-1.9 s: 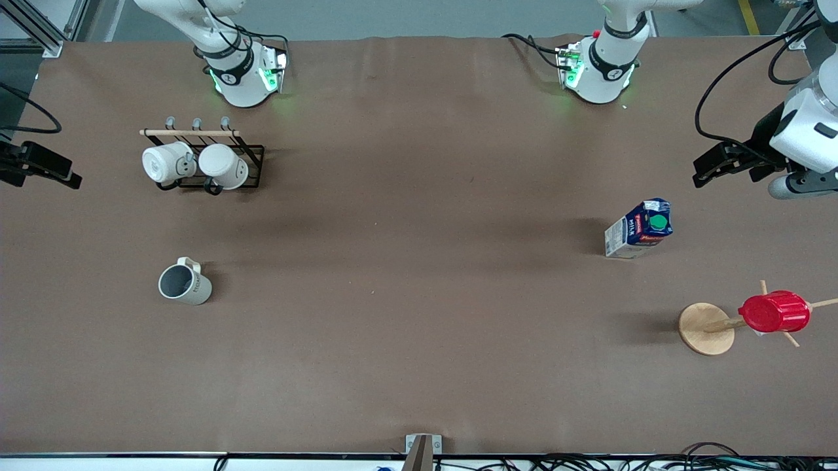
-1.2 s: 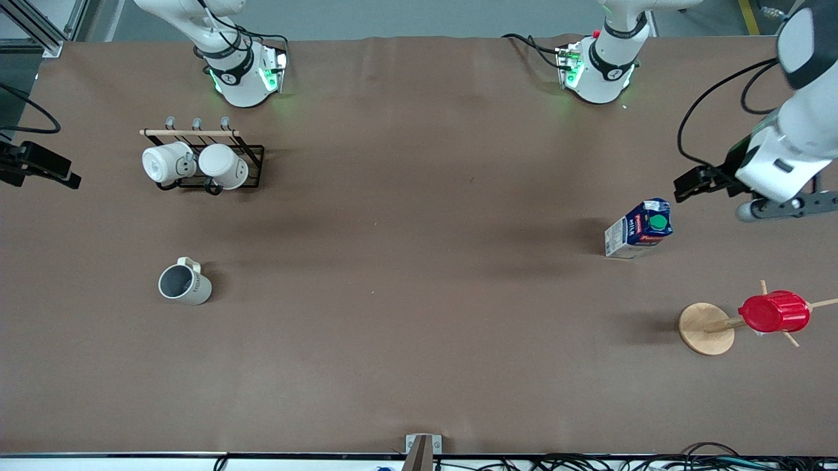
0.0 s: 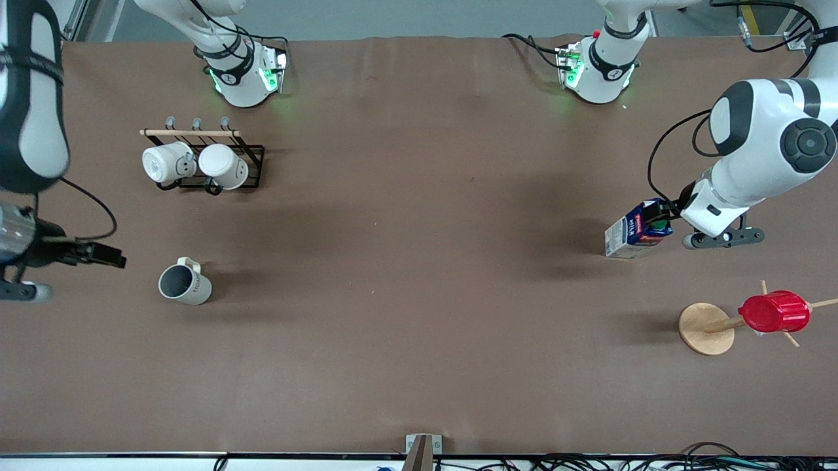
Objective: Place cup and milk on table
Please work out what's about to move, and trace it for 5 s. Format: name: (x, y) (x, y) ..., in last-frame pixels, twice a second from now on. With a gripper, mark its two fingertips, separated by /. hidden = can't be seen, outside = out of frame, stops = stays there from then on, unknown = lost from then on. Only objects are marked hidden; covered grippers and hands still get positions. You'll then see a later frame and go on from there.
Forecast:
grey mug: (185, 281) (185, 281) (185, 281) (185, 281) (186, 281) (280, 267) (366, 254) (394, 254) stops
blue and white milk carton: (638, 230) (638, 230) (638, 230) (637, 231) (636, 232) (642, 240) (653, 246) (638, 259) (569, 253) (511, 252) (470, 255)
robot's left gripper: (648, 222)/(688, 218) (643, 230)/(682, 227) (637, 226)/(674, 225) (635, 226)/(668, 226) (642, 228)/(658, 228) (649, 235)/(664, 235) (662, 244)/(679, 245) (648, 254)/(665, 256) (575, 246)/(592, 247) (511, 244)/(527, 245) (467, 249)/(482, 249)
robot's right gripper: (78, 260)/(122, 263) (124, 285)/(163, 284) (141, 284)/(177, 282) (162, 285)/(176, 284) (168, 284)/(170, 284) (259, 268)/(260, 268) (354, 251)/(355, 251) (380, 250)/(381, 250) (375, 247)/(392, 252) (327, 245)/(363, 259) (154, 224)/(201, 238)

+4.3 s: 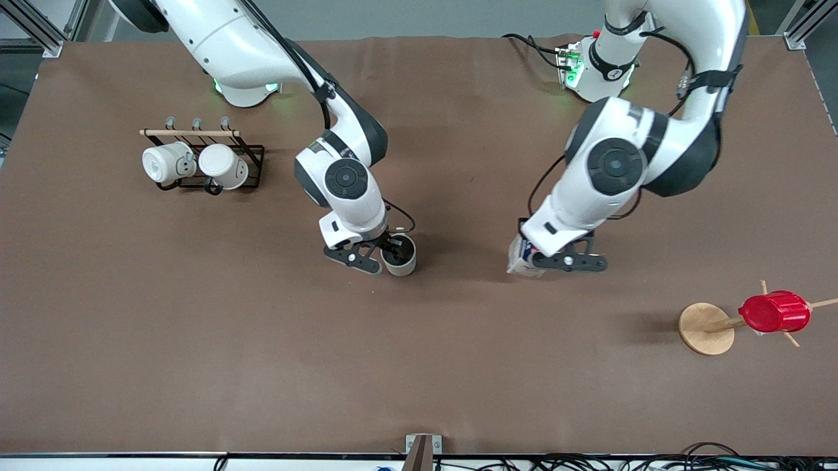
blue and white milk carton: (529, 250) (486, 254) (461, 252) (450, 247) (444, 242) stops
robot's left gripper: (533, 241)/(550, 242) (485, 250)/(500, 249) (453, 246)/(468, 245) (443, 240)/(458, 239) (438, 237)/(456, 236) (425, 237)/(465, 235) (492, 236)/(538, 227) (563, 233)/(611, 223) (629, 219)/(679, 212) (652, 191)/(702, 190) (663, 186)/(714, 186)
robot's right gripper: (364, 244)/(394, 255) (223, 237)/(266, 252) (77, 196)/(130, 206) (12, 174)/(69, 180) (25, 174)/(80, 178) (28, 171)/(83, 175) stops

